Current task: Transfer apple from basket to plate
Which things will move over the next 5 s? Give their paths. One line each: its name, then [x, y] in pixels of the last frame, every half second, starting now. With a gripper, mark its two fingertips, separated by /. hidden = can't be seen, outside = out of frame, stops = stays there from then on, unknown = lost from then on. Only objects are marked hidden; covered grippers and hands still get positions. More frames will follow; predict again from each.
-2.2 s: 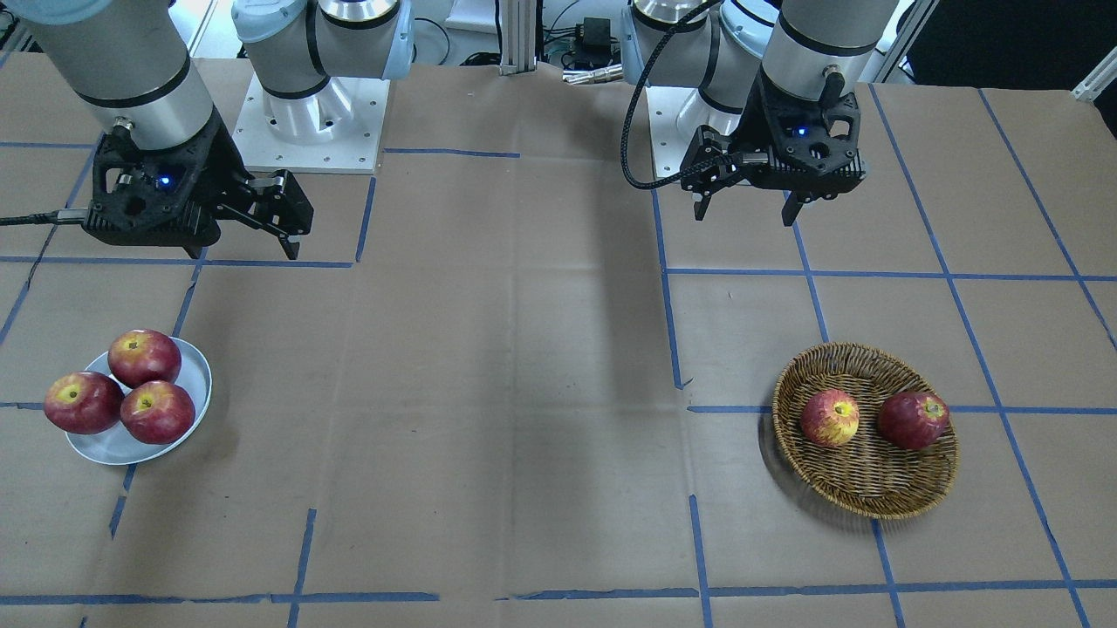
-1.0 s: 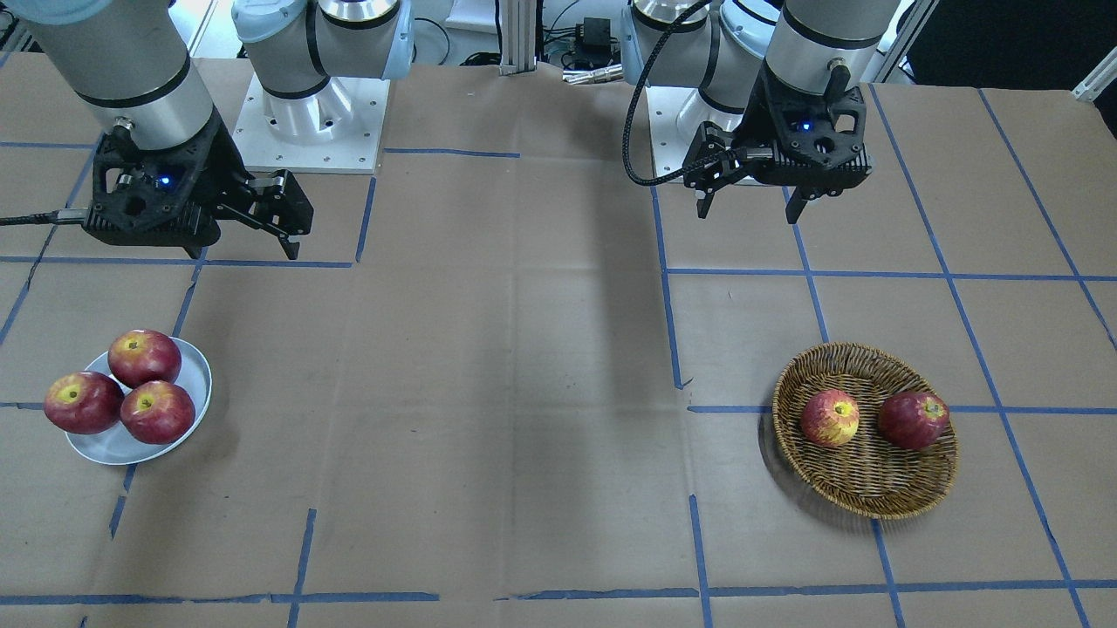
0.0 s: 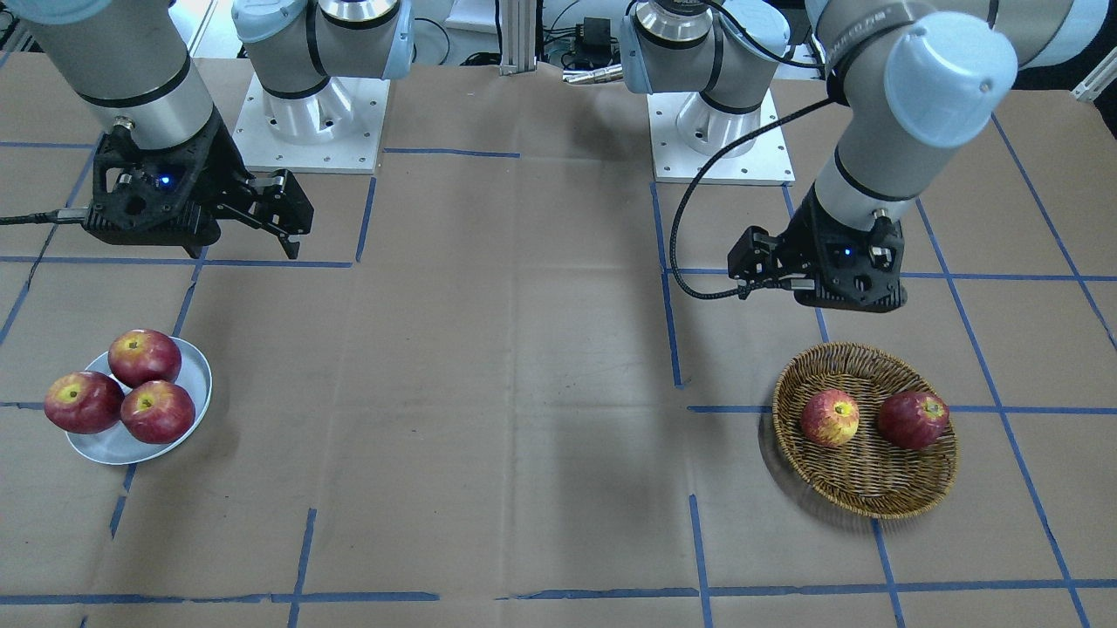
red-yellow apple: [831, 417] [831, 417] [831, 417] [831, 417] [831, 417] [831, 417] [832, 421] [834, 426] hidden [572, 424] [539, 422]
robot's left gripper: [819, 302]/[744, 294] [847, 396]/[778, 368] [865, 446]/[803, 408] [863, 452]/[804, 412] [856, 441]/[801, 404] [851, 442]/[797, 405] [839, 438]/[801, 412] [841, 439]/[808, 419] [754, 429]/[716, 415] [604, 427]/[565, 419] [533, 434]/[497, 426]

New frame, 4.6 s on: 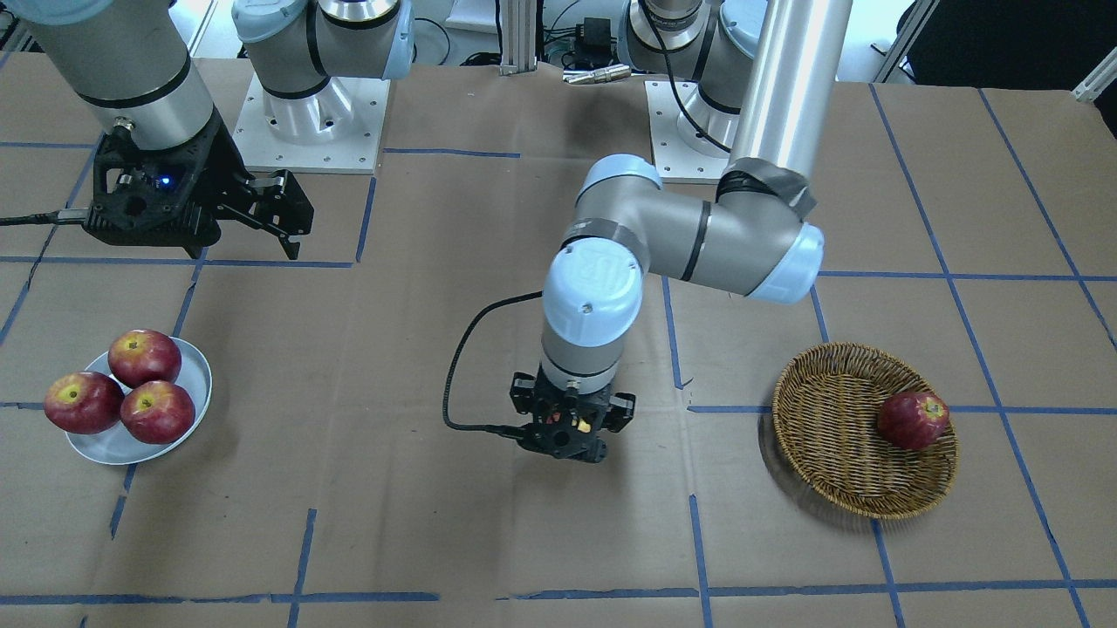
red-yellow apple: [572, 424] [535, 422] [510, 420] [510, 420] [510, 420] [510, 420] [510, 420] [510, 421] [512, 424] stops
robot's left gripper: [589, 429]/[551, 421] [531, 433]/[496, 425] [528, 429]/[493, 421] [530, 431]/[492, 422] [545, 420]/[481, 406] [641, 341]/[565, 321] [773, 222]/[688, 203] [791, 205]/[704, 188] stops
robot's right gripper: [293, 253]/[205, 252] [294, 253]/[207, 252] [294, 254]/[207, 253] [294, 254]/[207, 253] [295, 253]/[208, 253] [297, 253]/[210, 252] [323, 273]/[237, 269] [458, 339]/[380, 334] [541, 390]/[473, 387] [554, 408]/[491, 408] [551, 416]/[490, 417]

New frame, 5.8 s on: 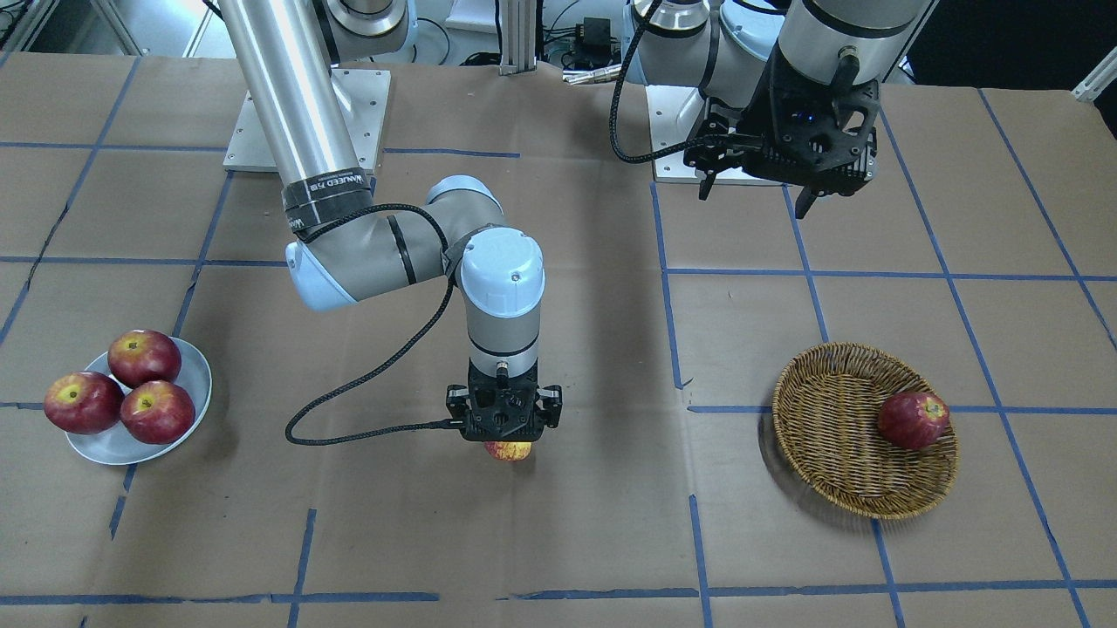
red-yellow apple: [508, 436] [411, 444] [260, 429] [157, 393] [95, 372] [94, 372] [94, 373] [100, 372] stops
robot's right gripper: [523, 433]/[486, 433] [447, 445]/[406, 445] [266, 425]/[219, 428] [148, 387]/[105, 393] [131, 368]/[91, 374] [129, 371]/[89, 377] [128, 372]/[86, 377] [129, 365]/[55, 374] [108, 358]/[25, 368] [153, 334]/[62, 344] [274, 282]/[184, 282]

